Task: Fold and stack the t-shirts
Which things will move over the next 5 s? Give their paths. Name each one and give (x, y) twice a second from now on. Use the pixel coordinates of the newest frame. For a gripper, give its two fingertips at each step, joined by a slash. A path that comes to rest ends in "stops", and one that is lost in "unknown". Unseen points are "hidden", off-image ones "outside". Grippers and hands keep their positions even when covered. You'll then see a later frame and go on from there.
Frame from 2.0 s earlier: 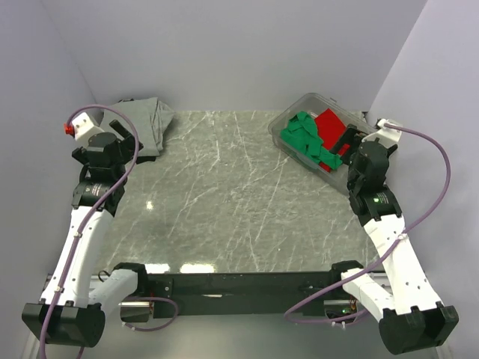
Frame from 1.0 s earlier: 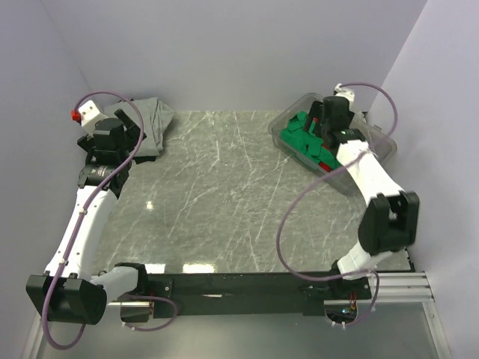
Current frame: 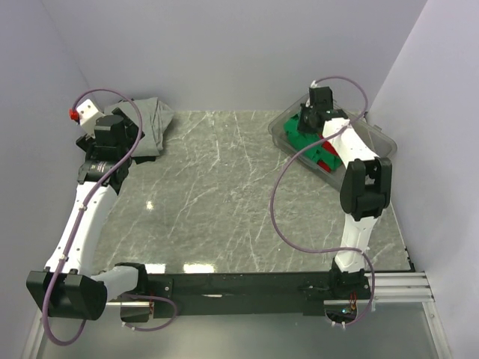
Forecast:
green t-shirt: (308, 139) (302, 129) (248, 139) (242, 157) (250, 177) (258, 198) (259, 197) (254, 198) (225, 168) (224, 154) (240, 169)
robot's left gripper: (108, 146)/(130, 127) (113, 145)/(134, 127) (119, 144)/(139, 126) (134, 160)/(151, 146) (188, 179)/(204, 173) (213, 193)/(224, 190) (224, 196)/(225, 196) (223, 191)/(223, 191) (192, 139)/(192, 139) (156, 110)/(156, 110) (186, 128)/(196, 122)
robot's right gripper: (300, 129)/(300, 129) (309, 88)/(309, 88) (255, 70)/(272, 65) (262, 156)/(283, 155) (271, 196)/(288, 194) (258, 206)/(274, 203) (242, 215)/(257, 211) (243, 207)/(243, 207) (267, 156)/(267, 156) (302, 140)/(302, 140) (292, 135)/(305, 138)

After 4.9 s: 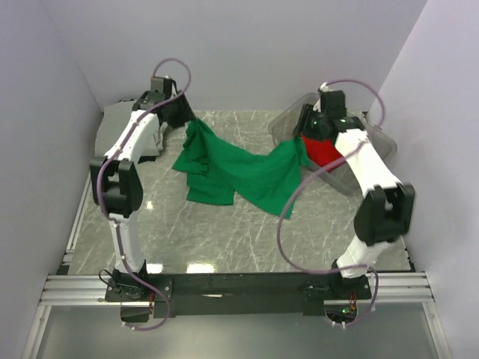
green t-shirt: (240, 169) (241, 167) (241, 167) (241, 167) (241, 167) (241, 167) (241, 167) (241, 167) (235, 162) (231, 147) (210, 127)
robot's left gripper: (185, 123)/(196, 117) (177, 170)/(186, 165) (172, 161)/(179, 158) (166, 170)/(172, 168) (167, 168)/(174, 165) (166, 168)/(175, 165) (168, 169)/(176, 166) (172, 166)/(175, 165) (176, 164)/(176, 164) (148, 99)/(148, 99) (58, 52)/(58, 52)
robot's right gripper: (293, 132)/(306, 135) (290, 171)/(305, 173) (289, 194)/(302, 195) (280, 209)/(291, 209) (281, 211)/(288, 212) (284, 210)/(284, 210) (284, 210)/(284, 210) (284, 210)/(284, 210) (284, 192)/(284, 192) (293, 123)/(293, 123) (348, 86)/(348, 86)

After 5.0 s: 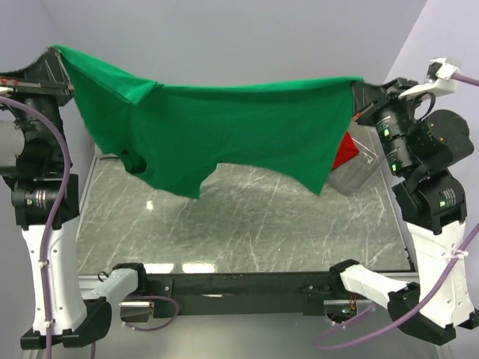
green t-shirt: (209, 126) (215, 167) (221, 91) (179, 123) (213, 183) (222, 200) (222, 201) (222, 201) (222, 197) (223, 184) (222, 182)
robot's left gripper: (54, 46)/(54, 46) (139, 49)/(139, 49) (110, 35)/(110, 35) (30, 53)/(30, 53) (132, 61)/(132, 61) (167, 123)/(176, 113) (166, 168)/(177, 158) (171, 189)/(181, 179) (174, 183)/(184, 174) (178, 164)/(188, 155) (180, 162)/(191, 154)
robot's right gripper: (351, 79)/(351, 79) (298, 90)/(298, 90) (314, 67)/(314, 67) (345, 75)/(345, 75) (311, 96)/(311, 96) (278, 127)/(297, 129) (257, 151)/(275, 149) (257, 188)/(274, 187) (258, 187)/(276, 186) (257, 174)/(275, 172) (254, 169)/(273, 167)

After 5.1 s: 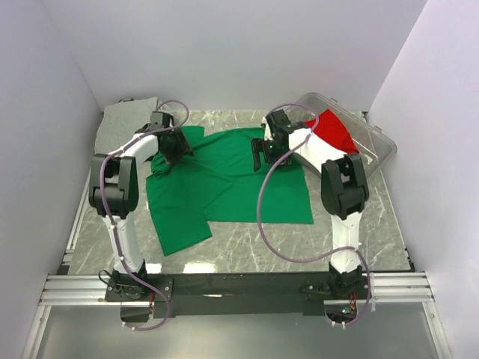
robot's left gripper: (182, 162)/(194, 155) (171, 189)/(181, 184) (165, 234)/(172, 229) (162, 249)/(169, 244) (164, 250)/(171, 246) (166, 251)/(173, 246) (166, 255)/(174, 249) (174, 250)/(174, 250) (175, 240)/(175, 240) (168, 241)/(168, 241) (165, 240)/(165, 240)
robot's right gripper: (255, 171)/(274, 169) (260, 193)/(280, 192) (281, 178)/(301, 183) (282, 175)/(302, 180) (288, 175)/(308, 181) (286, 178)/(305, 183) (286, 179)/(305, 185) (287, 180)/(306, 185) (295, 198)/(313, 203) (303, 216)/(314, 220) (307, 219)/(313, 222)

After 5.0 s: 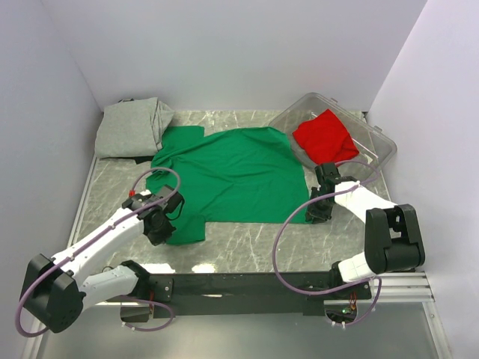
robot's left gripper: (164, 240)/(164, 240) (159, 233)/(159, 233) (152, 239)/(152, 239) (154, 239)/(154, 239) (163, 215)/(163, 215) (163, 176)/(163, 176) (163, 159)/(163, 159) (166, 156)/(166, 156) (159, 154)/(173, 147) (143, 196)/(153, 187) (139, 205)/(147, 195)
robot's right gripper: (307, 220)/(312, 221) (311, 227)/(311, 227) (308, 237)/(308, 237) (306, 244)/(306, 244) (306, 224)/(306, 224) (300, 201)/(300, 201) (300, 183)/(300, 183) (300, 183)/(300, 183) (291, 174)/(306, 180) (294, 199)/(309, 205) (299, 202)/(312, 206)

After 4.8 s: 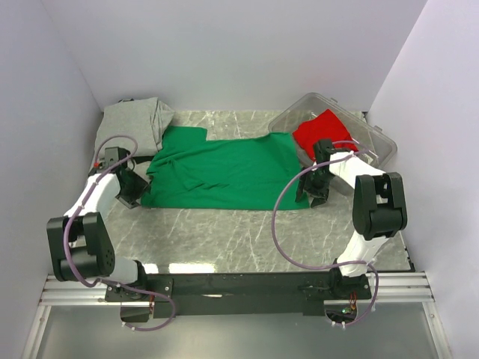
green t-shirt: (224, 173) (224, 173) (224, 173) (224, 173) (224, 173) (224, 174) (222, 181) (219, 194) (219, 199) stops
robot's left gripper: (139, 203)/(148, 193) (138, 204)/(145, 194) (138, 206)/(142, 199) (141, 207)/(145, 200) (143, 202)/(143, 202) (138, 205)/(138, 205) (133, 211)/(133, 211) (126, 221)/(126, 221) (114, 227)/(122, 217) (154, 205)/(161, 200) (179, 218)/(184, 216)
robot's right gripper: (297, 201)/(311, 206) (305, 204)/(309, 205) (307, 204)/(307, 204) (307, 204)/(307, 204) (307, 204)/(307, 204) (308, 205)/(308, 205) (310, 214)/(310, 214) (311, 231)/(311, 231) (305, 228)/(320, 234) (292, 212)/(307, 216) (285, 215)/(300, 219)

